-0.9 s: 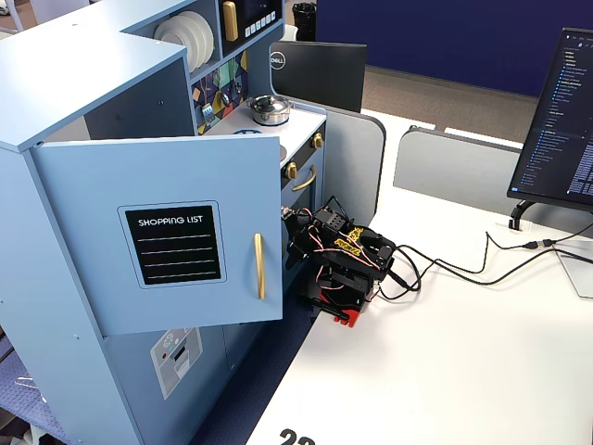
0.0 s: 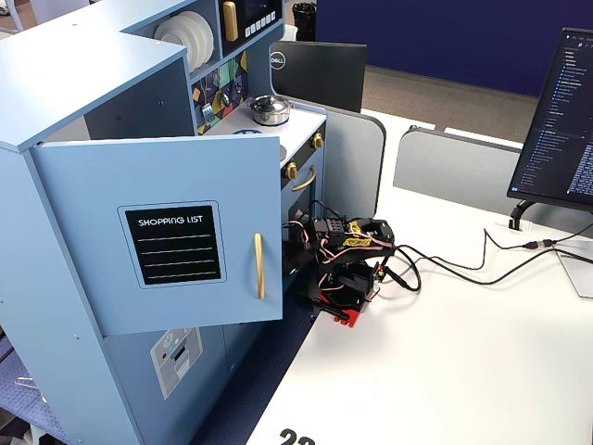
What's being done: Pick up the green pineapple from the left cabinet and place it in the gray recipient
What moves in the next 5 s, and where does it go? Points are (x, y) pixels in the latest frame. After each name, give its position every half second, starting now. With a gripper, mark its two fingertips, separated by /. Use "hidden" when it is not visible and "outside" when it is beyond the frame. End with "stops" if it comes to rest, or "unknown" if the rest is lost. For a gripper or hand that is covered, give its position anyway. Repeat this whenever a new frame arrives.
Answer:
black robot gripper: (246, 261)/(248, 276) (228, 250)/(231, 268) (209, 239)/(213, 260) (204, 218)/(208, 239) (222, 183)/(221, 201) (239, 149)/(235, 162) (249, 130)/(243, 143) (247, 137)/(240, 152) (246, 143)/(237, 161) (255, 219)/(253, 232) (263, 239)/(261, 248)

